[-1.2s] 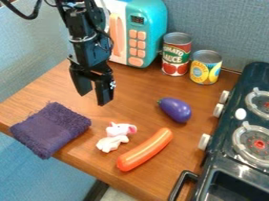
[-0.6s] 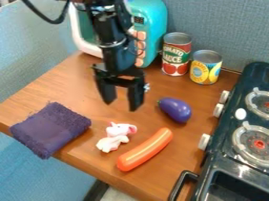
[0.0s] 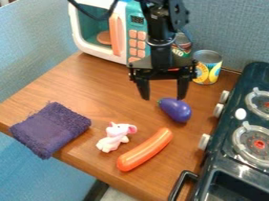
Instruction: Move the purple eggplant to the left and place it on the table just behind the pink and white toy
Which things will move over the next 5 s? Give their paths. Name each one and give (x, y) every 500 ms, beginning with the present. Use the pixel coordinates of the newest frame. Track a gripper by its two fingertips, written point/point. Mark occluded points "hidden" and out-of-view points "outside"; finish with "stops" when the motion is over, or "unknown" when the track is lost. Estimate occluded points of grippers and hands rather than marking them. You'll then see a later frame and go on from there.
purple eggplant: (175, 110) (175, 110) (173, 109) (172, 109) (174, 108) (174, 107) (163, 102) (152, 106) (134, 95) (124, 96) (121, 103)
black robot gripper: (146, 99)/(180, 99) (163, 105)/(194, 100) (164, 110)/(191, 104) (165, 116)/(189, 109) (166, 117)/(188, 110) (163, 116)/(185, 110) (148, 106)/(174, 110) (140, 108)/(163, 118) (124, 98)/(146, 107) (114, 99)/(134, 108) (111, 105)/(131, 114)

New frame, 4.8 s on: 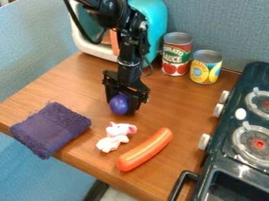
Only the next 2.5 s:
black robot gripper: (111, 104)/(131, 114) (110, 107)/(131, 115) (108, 109)/(129, 117) (109, 97)/(132, 105) (99, 91)/(122, 101) (60, 98)/(82, 111)

